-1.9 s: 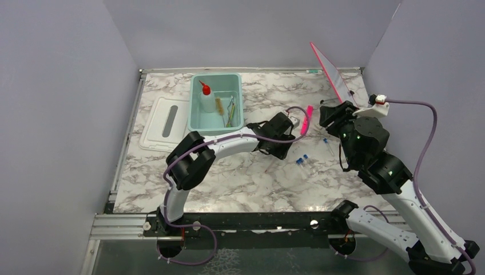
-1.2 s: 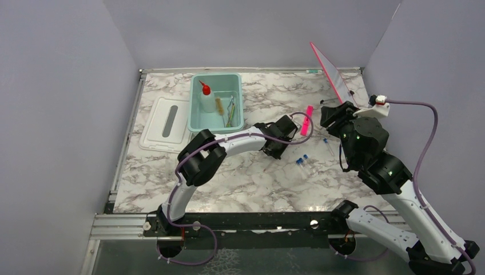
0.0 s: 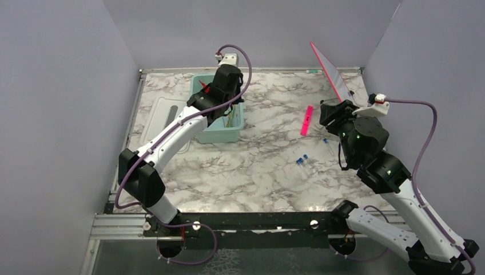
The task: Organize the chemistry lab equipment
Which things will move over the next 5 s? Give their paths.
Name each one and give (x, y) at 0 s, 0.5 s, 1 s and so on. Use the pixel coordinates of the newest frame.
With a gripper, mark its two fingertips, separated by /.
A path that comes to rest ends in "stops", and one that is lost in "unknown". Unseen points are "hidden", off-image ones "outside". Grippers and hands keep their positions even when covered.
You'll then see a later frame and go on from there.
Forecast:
teal plastic bin: (216, 107) (216, 107) (216, 107) (216, 107) (216, 107) (216, 107) (217, 100) stops
wash bottle with red nozzle: (208, 98) (208, 98) (208, 98) hidden (208, 98) (208, 98) (210, 90) (211, 87) stops
test tube brush: (221, 111) hidden hidden (221, 111) (221, 111) (221, 111) (222, 103) (223, 100) stops
metal tongs: (231, 111) (231, 111) (231, 111) (231, 111) (231, 111) (231, 111) (232, 104) stops
blue-capped test tube: (302, 169) (302, 169) (302, 169) (302, 169) (302, 169) (302, 169) (302, 169) (302, 169) (302, 169) (294, 169) (276, 149)
robot's left gripper: (237, 92)/(237, 92) (233, 104)/(233, 104) (233, 112)/(235, 112) (222, 98)/(233, 98) (203, 130)/(212, 130) (207, 135)/(213, 135) (211, 126)/(217, 126) (215, 122)/(222, 123) (220, 123)/(227, 123) (221, 127)/(230, 127) (226, 128)/(238, 128)
robot's right gripper: (324, 104)/(334, 109) (317, 106)/(327, 110) (299, 111)/(310, 114) (283, 114)/(293, 116) (272, 122)/(285, 123) (280, 142)/(294, 142) (291, 162)/(301, 163) (295, 168)/(305, 168) (294, 167)/(304, 166) (290, 167)/(293, 167) (278, 153)/(279, 153)

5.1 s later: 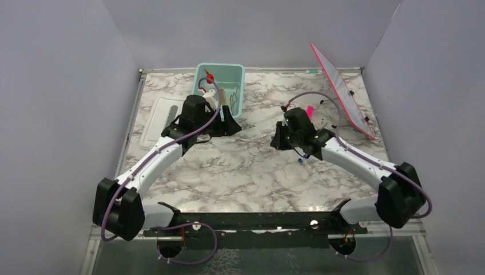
blue-capped test tube: (274, 146) (256, 124) (254, 122) (254, 121) (255, 122) (256, 124) (260, 128) (261, 129) (262, 129) (263, 130) (251, 140)
robot's left gripper: (230, 128)/(241, 128) (252, 130)/(257, 131) (257, 132)/(258, 132) (255, 132)/(256, 133) (253, 134)/(254, 136) (235, 130)/(247, 136) (192, 156)/(213, 150) (189, 163)/(209, 157) (193, 161)/(210, 157) (209, 162)/(222, 157) (198, 132)/(214, 128)
robot's right gripper: (273, 144)/(274, 144) (255, 122)/(256, 122) (253, 121)/(255, 121) (254, 121)/(256, 121) (253, 121)/(255, 122) (257, 118)/(259, 118) (264, 123)/(265, 124) (264, 124)/(266, 124) (264, 125)/(266, 125) (265, 127)/(266, 127) (250, 135)/(252, 135)

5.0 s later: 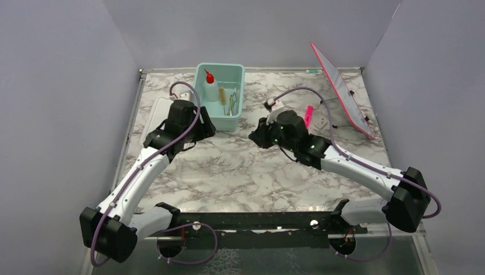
blue-capped test tube: (251, 140) hidden hidden hidden hidden hidden hidden hidden hidden (204, 159) (204, 159)
robot's left gripper: (199, 133)/(214, 129) (166, 91)/(186, 84) (166, 94)/(186, 87) (168, 96)/(188, 90) (169, 97)/(189, 91) (170, 98)/(190, 92) (169, 98)/(191, 92) (187, 99)/(209, 95) (211, 93)/(230, 93) (214, 93)/(232, 93) (215, 93)/(233, 94)
robot's right gripper: (251, 135)/(252, 134) (213, 160)/(214, 158) (202, 154)/(203, 153) (202, 153)/(203, 152) (203, 155)/(204, 154) (202, 157)/(204, 155) (202, 161)/(211, 151) (242, 145)/(253, 141) (293, 154)/(303, 153) (297, 163)/(308, 163) (295, 166)/(298, 166)

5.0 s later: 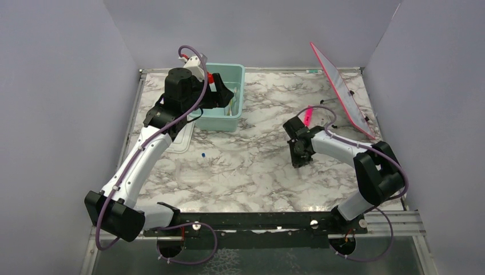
blue-capped test tube: (302, 167) (290, 162) (275, 142) (259, 122) (247, 110) (244, 112) (242, 114) (231, 131) (212, 161) hidden hidden
robot's left gripper: (215, 93)/(233, 94) (215, 94)/(233, 94) (216, 96)/(234, 95) (230, 110)/(241, 113) (241, 114)/(247, 118) (247, 120)/(247, 121) (244, 122)/(244, 123) (208, 106)/(226, 114) (168, 86)/(192, 83) (168, 90)/(192, 86) (161, 91)/(186, 86)
robot's right gripper: (295, 166)/(298, 166) (288, 160)/(290, 159) (267, 124)/(269, 124) (254, 111)/(256, 111) (245, 109)/(246, 108) (242, 111)/(245, 110) (242, 110)/(244, 110) (243, 115)/(245, 114) (210, 156)/(212, 154) (200, 158)/(202, 156) (199, 156)/(200, 154)

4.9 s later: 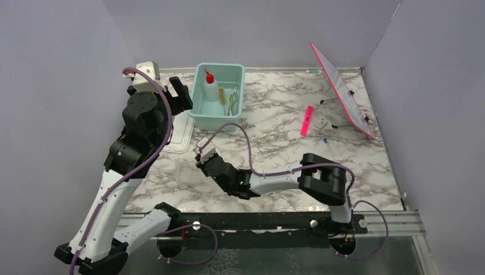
blue-capped test tube: hidden hidden hidden hidden hidden hidden (309, 163) (309, 163) (309, 163) (308, 163) (289, 151)
robot's left gripper: (161, 91)/(186, 86) (162, 90)/(187, 86) (162, 91)/(187, 86) (162, 91)/(187, 86) (162, 90)/(188, 86) (162, 90)/(188, 86) (166, 92)/(192, 88) (176, 93)/(201, 92) stops
robot's right gripper: (198, 156)/(200, 154) (199, 156)/(201, 155) (199, 157)/(201, 156) (200, 160)/(202, 159) (199, 162)/(204, 158) (197, 158)/(208, 151) (243, 130)/(254, 127) (293, 144)/(303, 143) (304, 156)/(313, 154) (302, 158)/(304, 158) (288, 147)/(289, 146)

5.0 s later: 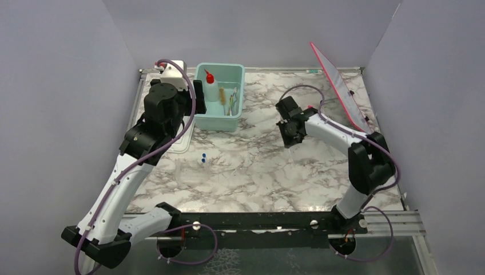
blue-capped test tube: (289, 151) (245, 153) (211, 164) (203, 166) (201, 167) (201, 167) (202, 167) (202, 167) (203, 168) (203, 168) hidden
robot's left gripper: (177, 92)/(203, 93) (168, 72)/(196, 70) (169, 75)/(196, 71) (175, 75)/(201, 71) (176, 74)/(202, 70) (177, 73)/(203, 69) (178, 74)/(203, 69) (178, 76)/(203, 71) (178, 77)/(203, 71) (175, 79)/(200, 73) (166, 82)/(192, 76)
robot's right gripper: (287, 146)/(288, 146) (241, 144)/(242, 143) (210, 155)/(211, 154) (198, 160)/(199, 158) (196, 164)/(197, 163) (198, 164)/(199, 163) (199, 163)/(200, 162) (199, 165)/(200, 164) (200, 169)/(205, 164) (198, 164)/(206, 155) (192, 163)/(204, 154)

